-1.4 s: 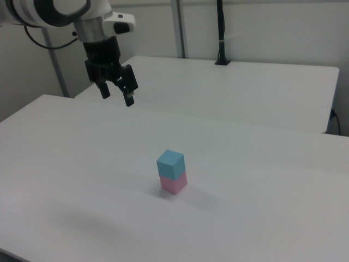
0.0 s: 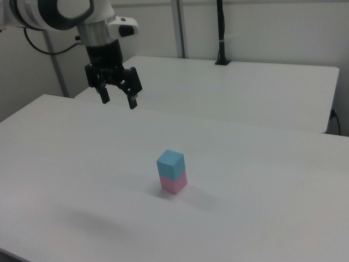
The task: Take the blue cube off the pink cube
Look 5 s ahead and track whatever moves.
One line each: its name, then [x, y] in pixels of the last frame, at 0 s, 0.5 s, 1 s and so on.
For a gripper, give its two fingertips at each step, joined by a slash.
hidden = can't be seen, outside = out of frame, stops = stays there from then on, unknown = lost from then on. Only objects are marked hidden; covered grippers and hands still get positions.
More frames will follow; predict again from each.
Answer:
blue cube: [171, 165] [171, 165] [171, 165] [169, 163] [179, 165] [201, 170] [221, 175] [222, 180] [224, 185] [225, 190] [225, 190]
gripper: [134, 107]/[109, 102] [159, 131]/[131, 127] [176, 154]/[152, 147] [177, 164]/[155, 157] [174, 165]/[159, 160] [198, 163]/[182, 158] [229, 179]/[212, 174] [232, 193]/[215, 189] [239, 193]/[212, 187] [236, 161]/[209, 153] [165, 111]/[140, 103]

